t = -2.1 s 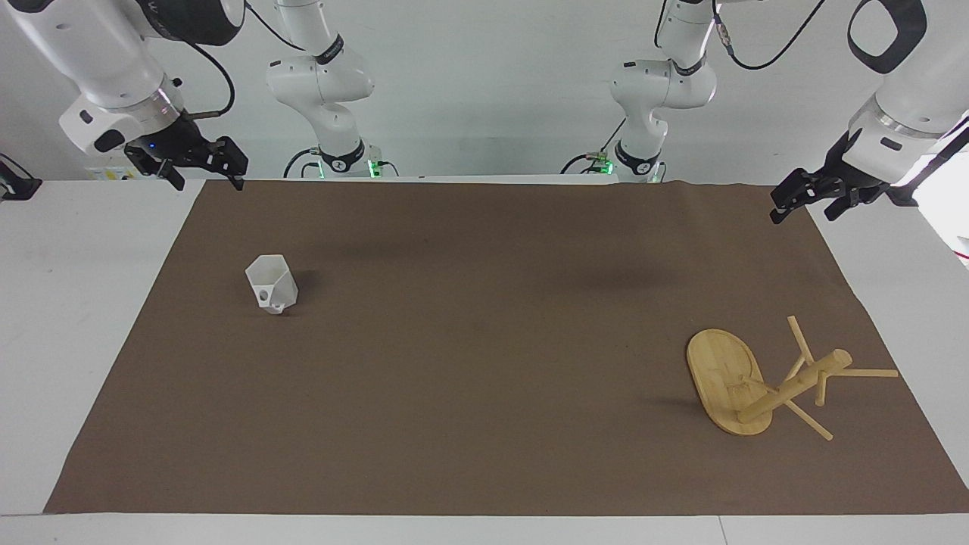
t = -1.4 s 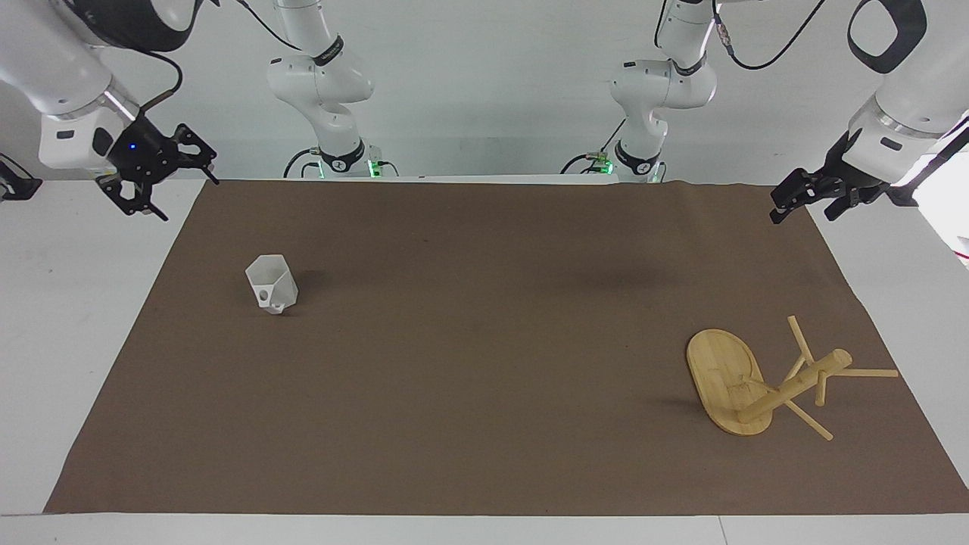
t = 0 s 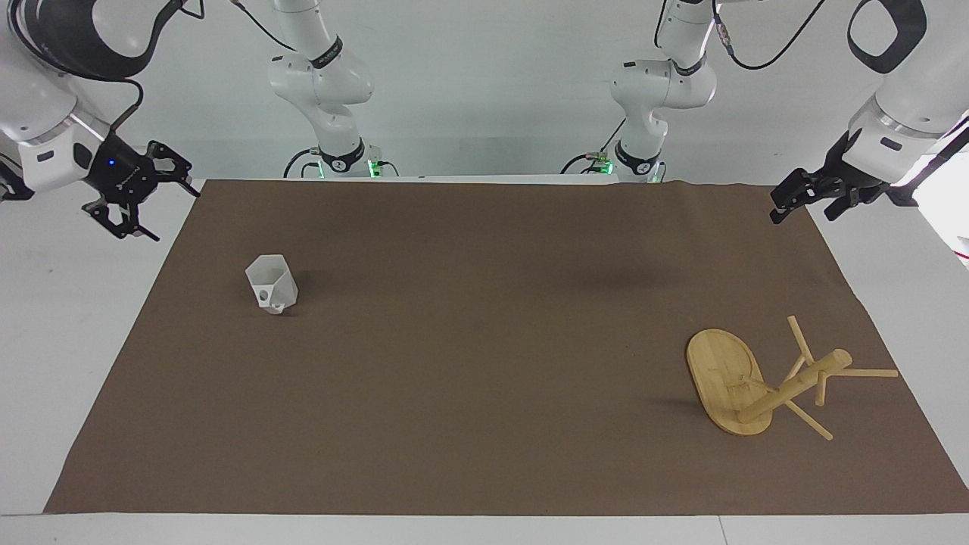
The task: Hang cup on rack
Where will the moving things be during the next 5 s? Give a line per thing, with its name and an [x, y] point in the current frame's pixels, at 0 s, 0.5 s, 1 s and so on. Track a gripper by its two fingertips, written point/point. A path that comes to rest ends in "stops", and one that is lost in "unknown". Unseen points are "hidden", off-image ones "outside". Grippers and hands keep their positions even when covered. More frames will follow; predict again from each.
white hexagonal cup: [271, 283] [271, 283] [271, 283] [271, 283] [271, 283] [271, 283] [271, 283] [271, 283] [293, 289] [335, 298] [452, 308]
robot's right gripper: [158, 237]/[195, 197] [203, 280]/[222, 236] [215, 293]/[228, 255] [236, 301]/[244, 268] [253, 306]/[260, 273] [264, 305]/[271, 273] [277, 306]/[283, 274] [280, 304]/[286, 272] [286, 301]/[291, 276] [341, 320]/[344, 292] [482, 333]/[485, 300]

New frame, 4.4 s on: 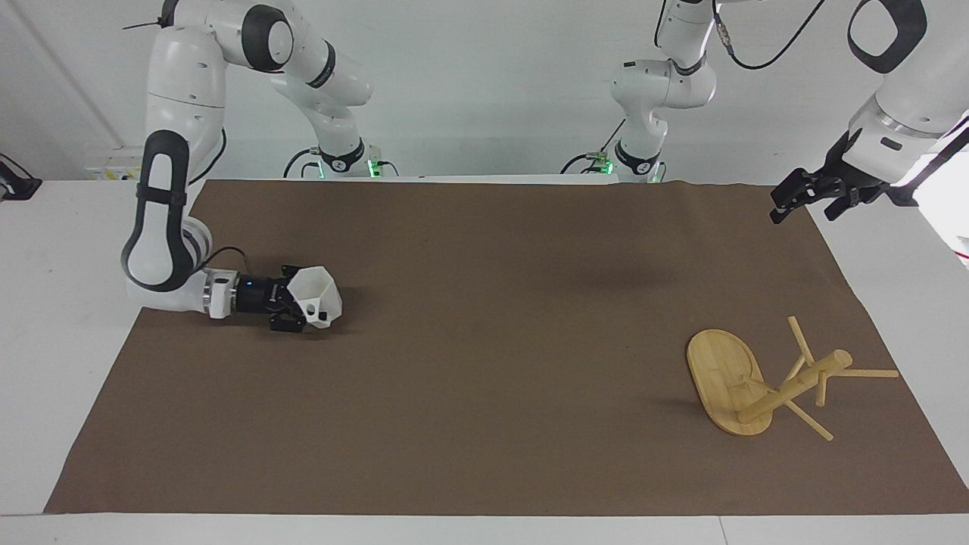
white hexagonal cup: [315, 295] [428, 313] [566, 281] [597, 274] [597, 277] [597, 277] [597, 277] [597, 283] [598, 290] [633, 327] [677, 349]
robot's left gripper: [778, 218]/[829, 215] [778, 218]/[829, 215] [782, 228]/[834, 224] [665, 246]/[717, 242] [608, 258]/[656, 256] [597, 268]/[640, 264] [611, 273]/[616, 272] [612, 273]/[614, 272] [612, 281]/[613, 280] [649, 316]/[651, 315] [692, 335]/[693, 335]
robot's right gripper: [323, 314]/[327, 286] [454, 337]/[457, 304] [574, 307]/[577, 275] [600, 300]/[604, 270] [599, 302]/[603, 271] [599, 302]/[603, 271] [599, 302]/[603, 271] [596, 306]/[602, 271] [581, 318]/[589, 278] [455, 352]/[462, 308] [326, 347]/[336, 303]

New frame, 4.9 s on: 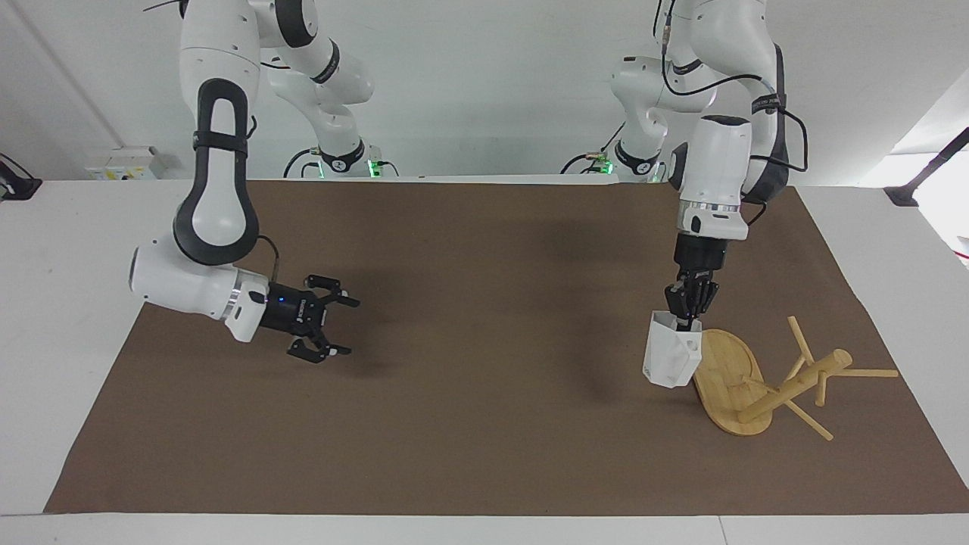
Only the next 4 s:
white hexagonal cup: [672, 350] [690, 347] [712, 368] [728, 378] [731, 380] [745, 398] stops
robot's left gripper: [683, 338]/[684, 338] [700, 336]/[701, 336] [718, 356]/[719, 356] [730, 367]/[731, 366] [739, 367]/[740, 366] [747, 369]/[752, 362] [752, 342]/[763, 321] [786, 271]/[816, 249] [786, 225]/[838, 225]
robot's right gripper: [358, 351]/[365, 308] [268, 305]/[289, 260] [220, 236]/[265, 205] [177, 204]/[231, 197] [167, 196]/[221, 195] [173, 199]/[225, 198] [177, 193]/[230, 193] [175, 188]/[229, 191] [190, 192]/[244, 193]

